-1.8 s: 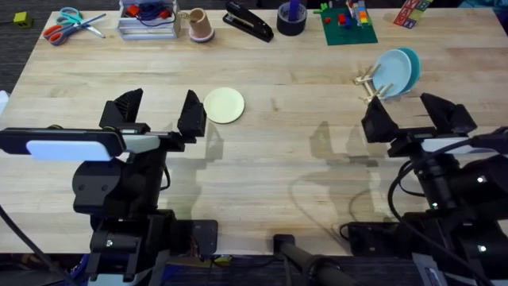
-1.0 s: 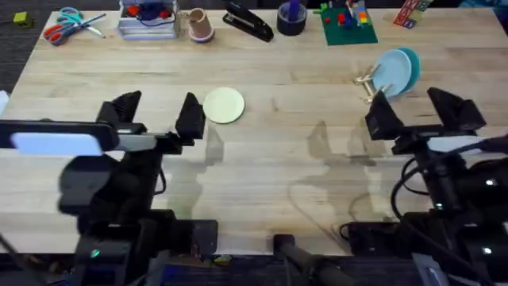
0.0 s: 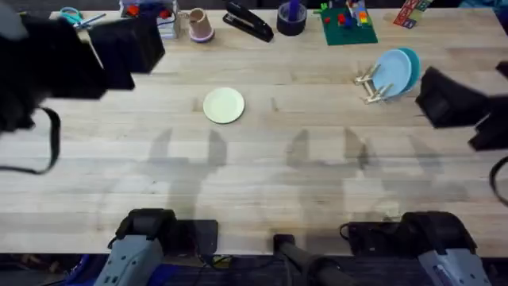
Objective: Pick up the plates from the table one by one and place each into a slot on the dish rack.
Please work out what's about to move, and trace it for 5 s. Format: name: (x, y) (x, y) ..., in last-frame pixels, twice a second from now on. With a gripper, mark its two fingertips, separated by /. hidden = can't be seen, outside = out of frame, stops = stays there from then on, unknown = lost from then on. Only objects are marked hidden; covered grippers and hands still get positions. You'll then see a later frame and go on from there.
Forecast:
left gripper: (62, 19)/(151, 14) (90, 7)/(163, 5) (109, 2)/(164, 1) (115, 6)/(147, 5) (125, 10)/(138, 8) (159, 25)/(166, 24) (188, 42)/(190, 41) (198, 62)/(200, 61) (207, 83)/(209, 81) (208, 90)/(210, 88) (210, 93)/(211, 91)
right gripper: (429, 68)/(498, 65) (438, 38)/(482, 29) (440, 22)/(466, 12) (432, 29)/(449, 22) (426, 34)/(435, 30) stops

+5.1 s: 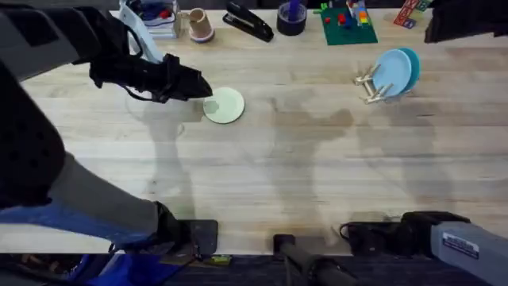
pale yellow plate: (224, 106) (225, 102) (227, 101) (227, 101) (227, 101) (227, 101) (227, 101) (227, 101) (225, 100) (223, 100) (235, 87)
left gripper: (210, 94)/(212, 92) (215, 107)/(217, 106) (217, 106)/(219, 105) (217, 106)/(219, 105) (217, 106)/(219, 105) (217, 106)/(219, 105) (217, 106)/(219, 105) (217, 106)/(219, 105) (217, 106)/(218, 105) (215, 106)/(217, 106) (193, 79)/(194, 78)
right gripper: (426, 34)/(435, 30) (426, 34)/(435, 30) (426, 34)/(435, 30) (405, 6)/(459, 8) (305, 32)/(342, 38) (253, 71)/(284, 78) (229, 96)/(260, 100) (216, 96)/(248, 99) (229, 95)/(236, 95) (228, 94)/(232, 95) (238, 79)/(242, 79)

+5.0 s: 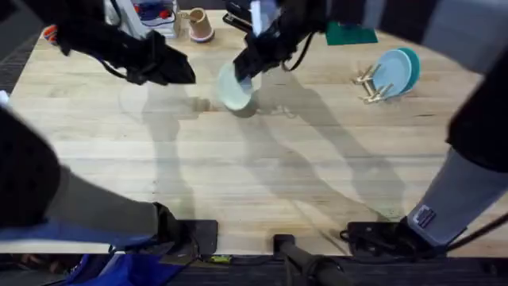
pale yellow plate: (235, 87) (286, 63) (336, 40) (379, 33) (418, 37) (447, 40) (463, 40) (468, 38) (465, 35) (459, 35) (454, 35)
left gripper: (193, 79)/(194, 78) (179, 76)/(181, 75) (165, 73)/(167, 71) (153, 72)/(168, 70) (143, 73)/(179, 70) (136, 73)/(185, 70) stops
right gripper: (238, 79)/(242, 79) (289, 54)/(293, 56) (340, 30)/(344, 32) (384, 24)/(387, 27) (422, 30)/(426, 33) (452, 33)/(455, 36) (468, 31)/(471, 34) (473, 29)/(476, 32) (470, 25)/(473, 29) (465, 25)/(467, 28) (460, 25)/(462, 28)

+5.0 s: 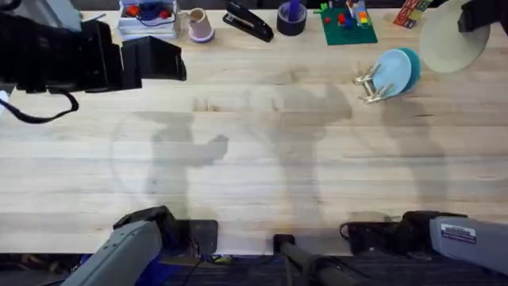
pale yellow plate: (454, 35) (448, 41) (435, 42) (418, 48) (402, 54) (392, 62) (389, 67) (386, 71) (382, 76) stops
right gripper: (460, 25)/(462, 28) (452, 30)/(455, 33) (438, 33)/(441, 36) (421, 40)/(424, 43) (404, 47)/(407, 50) (394, 56)/(396, 59) (390, 60)/(393, 63) (387, 64)/(389, 67) (384, 66)/(393, 69) (389, 59)/(402, 64) (418, 48)/(435, 52)

